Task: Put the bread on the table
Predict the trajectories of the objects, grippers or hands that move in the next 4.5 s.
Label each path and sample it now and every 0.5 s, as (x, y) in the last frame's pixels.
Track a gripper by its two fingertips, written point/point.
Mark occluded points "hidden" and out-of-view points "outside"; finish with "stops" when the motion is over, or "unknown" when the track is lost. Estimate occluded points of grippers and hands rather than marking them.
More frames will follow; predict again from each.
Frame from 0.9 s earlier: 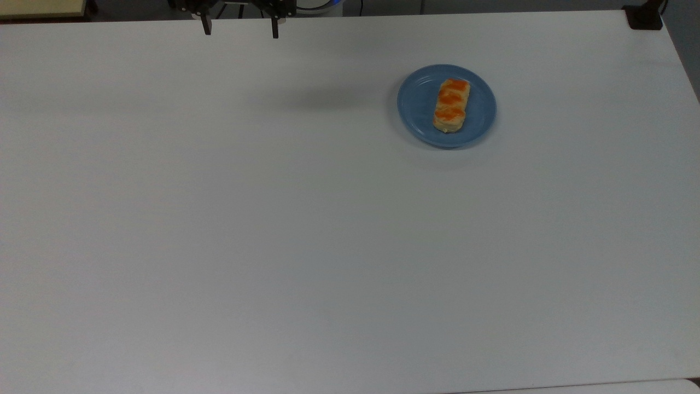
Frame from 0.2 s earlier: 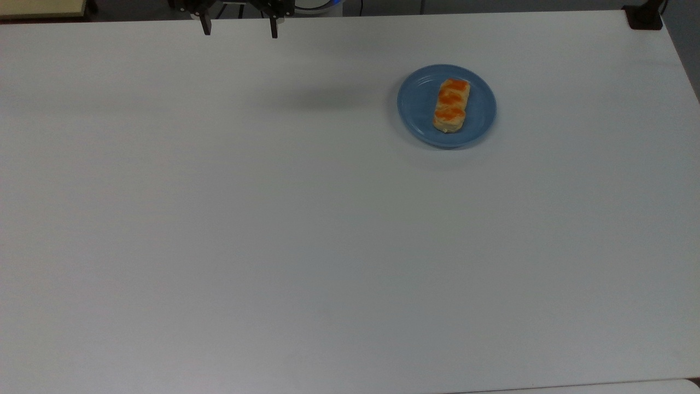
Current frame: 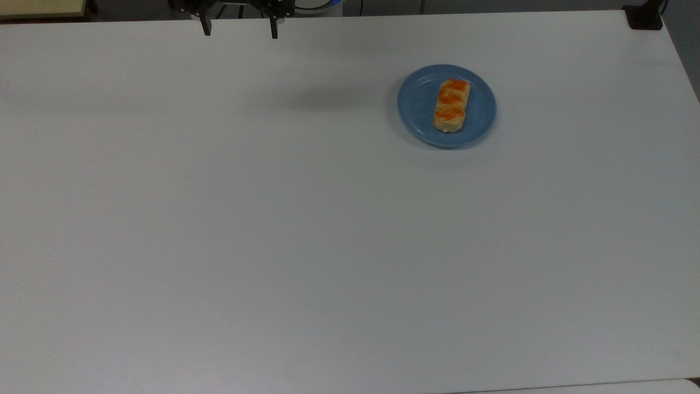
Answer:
golden bread roll: (452, 105) (452, 105) (452, 105) (452, 105) (453, 105) (454, 104) (440, 100) (379, 117) (340, 155) (336, 171)
gripper: (213, 31)/(273, 34) (248, 44)/(307, 43) (359, 61)/(414, 63) (424, 87)/(471, 96) (437, 104)/(479, 115) (444, 107)/(476, 115) (437, 102)/(455, 105) (363, 118)/(382, 119) (322, 162)/(346, 160) (305, 170)/(354, 169)

